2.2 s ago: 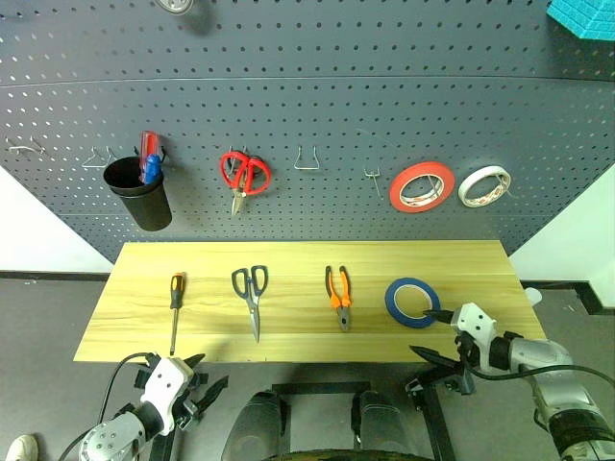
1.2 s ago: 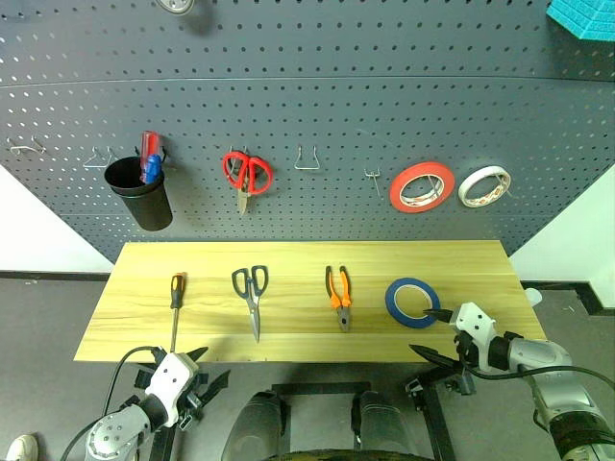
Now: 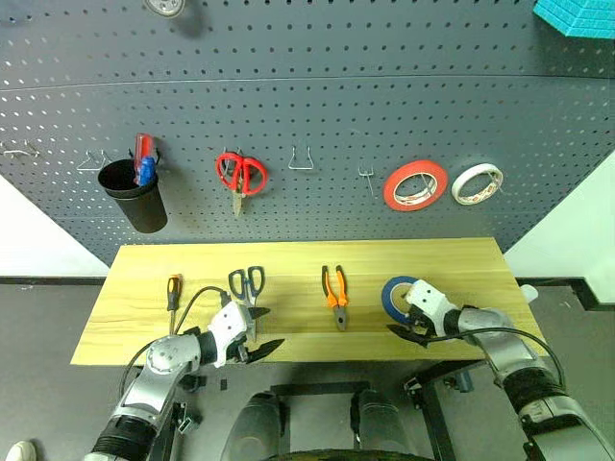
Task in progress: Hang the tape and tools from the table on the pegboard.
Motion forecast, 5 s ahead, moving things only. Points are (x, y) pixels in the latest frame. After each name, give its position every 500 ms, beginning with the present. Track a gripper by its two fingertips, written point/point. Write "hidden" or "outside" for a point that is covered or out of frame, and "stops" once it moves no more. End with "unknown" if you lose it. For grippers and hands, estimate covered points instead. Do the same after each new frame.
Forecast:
blue tape roll: (408, 301) (403, 297) (414, 289) (424, 267) (372, 234) (354, 203) (349, 196) (345, 195) (340, 192) (335, 189) (334, 189)
orange-handled pliers: (336, 297) (332, 297) (332, 297) (330, 297) (327, 296) (328, 296) (326, 296) (322, 295) (318, 294) (315, 292) (298, 279)
blue-handled scissors: (248, 298) (244, 300) (244, 300) (243, 300) (240, 301) (240, 301) (238, 302) (234, 302) (230, 302) stops
orange and black screwdriver: (173, 309) (168, 313) (168, 313) (166, 314) (162, 318) (162, 317) (160, 318) (157, 320) (152, 322) (149, 324) (147, 325)
left gripper: (271, 309)/(285, 339) (276, 316)/(289, 346) (272, 312)/(287, 342) (262, 296)/(279, 324) (251, 275)/(271, 303) (244, 266)/(266, 294) (225, 274)/(247, 299) (202, 284)/(224, 308) (194, 288)/(213, 313) (188, 291)/(205, 318) (174, 283)/(194, 307)
right gripper: (401, 297)/(386, 326) (398, 302)/(391, 326) (408, 302)/(406, 310) (418, 286)/(416, 292) (374, 252)/(374, 259) (359, 227)/(362, 240) (344, 244)/(344, 275) (324, 271)/(313, 307) (324, 282)/(310, 303) (322, 293)/(308, 300) (307, 281)/(296, 290)

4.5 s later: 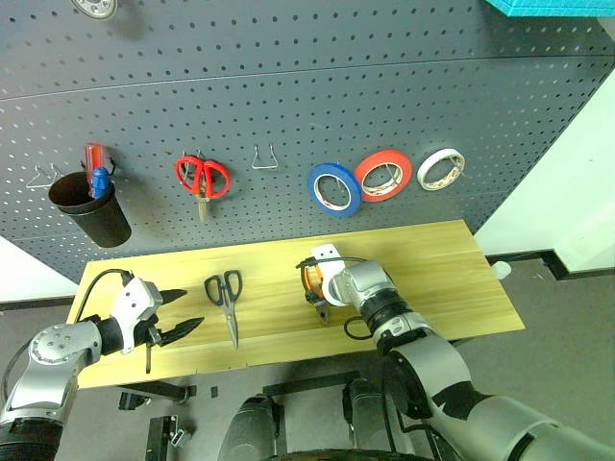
blue tape roll: (335, 189) (334, 189) (333, 188) (332, 187) (330, 182) (336, 172) (345, 164) (345, 164) (348, 165) (354, 166) (353, 167)
orange-handled pliers: (315, 292) (298, 279) (280, 267) (245, 221) (206, 133) (205, 81) (216, 74) (242, 87) (265, 106) (272, 108) (272, 109)
blue-handled scissors: (227, 303) (225, 303) (224, 303) (223, 303) (220, 299) (220, 291) (222, 285) (222, 285) (224, 284) stops
orange and black screwdriver: (149, 324) (147, 325) (145, 326) (143, 326) (140, 323) (138, 314) (139, 306) (140, 306) (143, 304) stops
left gripper: (188, 291)/(205, 318) (174, 283)/(194, 307) (159, 275)/(183, 296) (143, 258)/(173, 277) (134, 239)/(170, 256) (137, 236)/(177, 253) (143, 229)/(184, 247) (149, 224)/(189, 242) (149, 249)/(187, 261) (163, 293)/(199, 296) (211, 286)/(244, 292)
right gripper: (322, 293)/(308, 300) (307, 281)/(296, 290) (292, 269)/(283, 280) (262, 219)/(251, 240) (229, 128)/(209, 160) (228, 84)/(204, 113) (239, 75)/(214, 106) (259, 70)/(230, 109) (289, 103)/(258, 156) (323, 195)/(311, 252) (338, 264)/(341, 310)

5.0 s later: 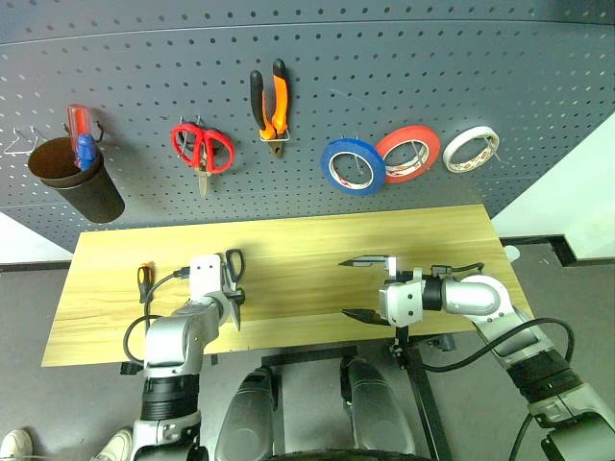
orange-handled pliers: (272, 109) (273, 110) (274, 112) (280, 113) (284, 114) (285, 119) (284, 121) stops
blue-handled scissors: (229, 283) (227, 283) (225, 283) (203, 267) (189, 235) (174, 197) (176, 180) (193, 176) stops
left gripper: (211, 286)/(244, 292) (217, 288)/(238, 292) (222, 291)/(232, 292) (201, 280)/(209, 281) (191, 253)/(199, 255) (181, 218)/(189, 221) (173, 209)/(190, 214) (170, 218)/(202, 225) (159, 240)/(194, 245) (149, 261)/(181, 265) (139, 282)/(168, 285)
right gripper: (338, 264)/(341, 310) (343, 268)/(345, 313) (349, 271)/(349, 315) (344, 242)/(337, 289) (348, 212)/(339, 260) (352, 204)/(344, 252) (352, 207)/(342, 256) (352, 212)/(341, 261) (350, 229)/(341, 277) (347, 251)/(339, 298) (345, 273)/(338, 319)

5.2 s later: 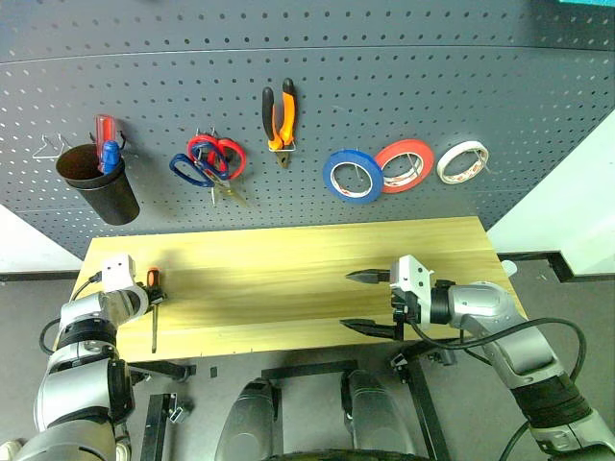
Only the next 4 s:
orange-handled pliers: (281, 123) (272, 123) (280, 123) (283, 122) (280, 122) (270, 123) (274, 126) (279, 135) (281, 140)
blue-handled scissors: (203, 175) (189, 173) (204, 176) (207, 175) (194, 173) (185, 176) (195, 179) (201, 183) (203, 186)
orange and black screwdriver: (154, 304) (143, 295) (93, 224) (9, 81) (36, 90) (87, 175) (95, 176) (111, 181) (117, 183)
left gripper: (140, 288)/(162, 291) (140, 282)/(148, 283) (94, 212)/(101, 215) (5, 59)/(11, 64) (22, 55)/(37, 61) (32, 96)/(68, 109) (94, 203)/(127, 222) (158, 288)/(183, 304) (183, 324)/(206, 338)
right gripper: (345, 276)/(339, 321) (344, 250)/(337, 299) (340, 167)/(332, 228) (338, 149)/(332, 213) (340, 158)/(332, 219) (347, 171)/(336, 228) (371, 204)/(356, 252) (421, 266)/(399, 299) (441, 289)/(417, 317)

